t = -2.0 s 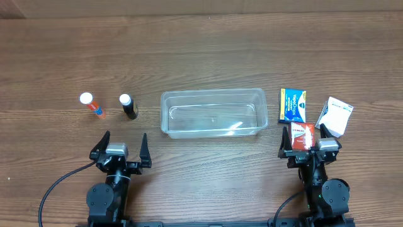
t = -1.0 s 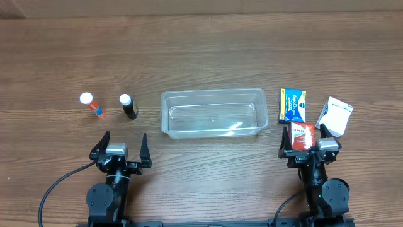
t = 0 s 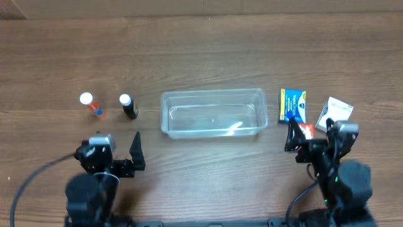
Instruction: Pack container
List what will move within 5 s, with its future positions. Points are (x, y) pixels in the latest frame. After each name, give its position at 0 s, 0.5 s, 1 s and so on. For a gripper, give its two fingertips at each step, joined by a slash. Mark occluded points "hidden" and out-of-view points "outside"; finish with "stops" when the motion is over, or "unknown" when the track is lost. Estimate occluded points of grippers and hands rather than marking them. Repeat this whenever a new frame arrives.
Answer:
dark bottle with white cap: (129, 107) (129, 107) (129, 107) (129, 107) hidden (176, 113) (171, 112) (170, 112) (170, 112) (170, 112) hidden
left gripper: (98, 132)/(138, 132) (106, 103)/(133, 102) (113, 103)/(134, 102) (121, 103)/(134, 103) (144, 77)/(157, 77) (169, 112)/(183, 113) (160, 101)/(185, 102) (88, 90)/(109, 85) (77, 100)/(93, 93) (99, 105)/(114, 101) (156, 115)/(173, 118)
right gripper: (292, 118)/(329, 119) (279, 131)/(305, 131) stops

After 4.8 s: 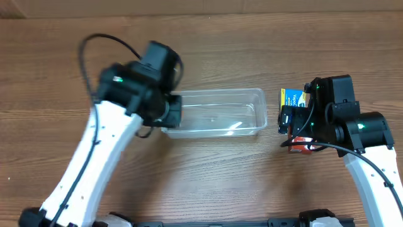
blue and yellow VapoDrops box: (293, 105) (293, 105) (293, 105) (293, 105) (293, 105) (293, 105) (293, 105) (290, 98) (277, 73) (253, 96) (235, 115)
clear plastic container: (213, 113) (209, 116) (206, 118) (205, 118) (205, 115) (205, 114) stops
left gripper: (156, 113)/(173, 116) (157, 118)/(173, 121) (152, 107)/(172, 109) (130, 89)/(151, 86) (112, 86)/(130, 78) stops
right gripper: (282, 131)/(309, 131) (282, 131)/(309, 131) (287, 133)/(310, 130) (273, 144)/(289, 124) (250, 148)/(258, 113) (274, 118)/(294, 107) (286, 104)/(312, 106) (276, 103)/(304, 104) (265, 81)/(294, 82) (249, 81)/(279, 83) (276, 78)/(305, 86)

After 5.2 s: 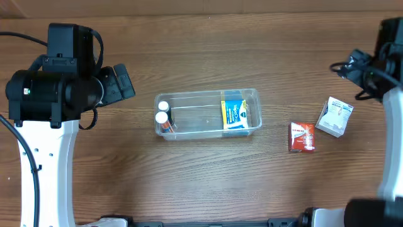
white box: (335, 117) (334, 118) (331, 103) (283, 108) (235, 113) (207, 117) stops
red box: (302, 137) (302, 137) (302, 137) (302, 137) (302, 137) (302, 137) (302, 137) (302, 137) (302, 137) (303, 137) (295, 94)
right gripper: (342, 71)/(368, 88) (325, 105)/(351, 119) (323, 93)/(348, 107) (273, 104)/(299, 113) (223, 115)/(249, 119) (216, 121)/(242, 124) (272, 122)/(299, 127) (288, 132)/(315, 136) (288, 134)/(315, 138) (290, 134)/(316, 139) (283, 94)/(310, 96)

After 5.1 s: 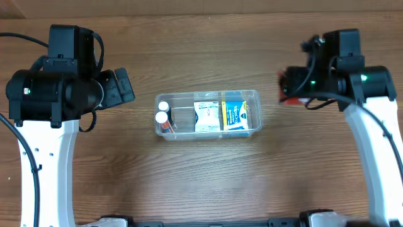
dark bottle with white cap: (166, 113) (166, 113) (166, 113) (168, 113) (174, 112) stops
red box: (293, 87) (270, 98) (246, 108) (243, 115) stops
clear plastic container: (208, 115) (208, 115) (208, 115) (210, 115) (216, 114) stops
left gripper: (112, 92)/(130, 84) (112, 92)/(130, 84) (112, 92)/(130, 84) (112, 93)/(130, 85) (112, 93)/(130, 85) (73, 131)/(112, 124) (81, 172)/(118, 163) (82, 175)/(118, 166) (82, 175)/(118, 166) (82, 171)/(119, 162) (86, 144)/(126, 138)
right gripper: (281, 87)/(309, 88) (257, 97)/(284, 97) (233, 107)/(260, 107) (230, 112)/(257, 113) (250, 84)/(280, 87) (284, 128)/(316, 132) (289, 166)/(322, 173) (306, 135)/(344, 138) (293, 124)/(328, 125) stops

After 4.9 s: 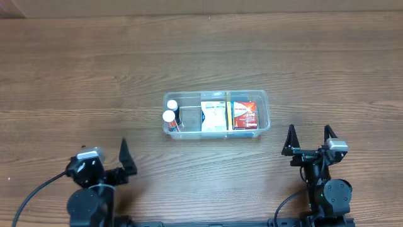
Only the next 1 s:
left gripper: (83, 146)/(123, 138) (102, 134)/(140, 134) (106, 131)/(144, 133)

